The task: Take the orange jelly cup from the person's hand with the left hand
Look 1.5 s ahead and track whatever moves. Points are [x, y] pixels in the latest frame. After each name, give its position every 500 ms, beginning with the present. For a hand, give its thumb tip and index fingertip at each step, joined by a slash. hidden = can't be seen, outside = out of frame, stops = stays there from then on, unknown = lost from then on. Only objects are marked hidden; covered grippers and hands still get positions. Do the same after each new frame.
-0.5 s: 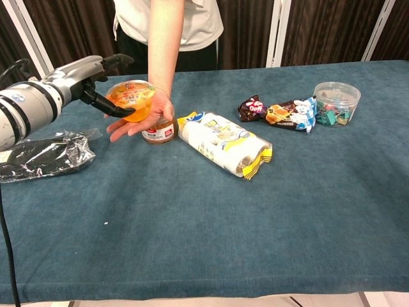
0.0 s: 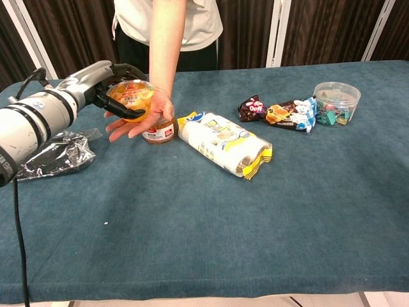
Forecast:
orange jelly cup: [130, 100] [129, 94] [82, 111] [55, 196]
left robot hand: [145, 112]/[147, 79] [144, 102]/[144, 70] [97, 124]/[104, 84] [69, 212]/[81, 169]
human hand on the right: [170, 120]/[130, 137] [168, 118]/[129, 137] [162, 122]/[131, 145] [154, 134]/[134, 132]

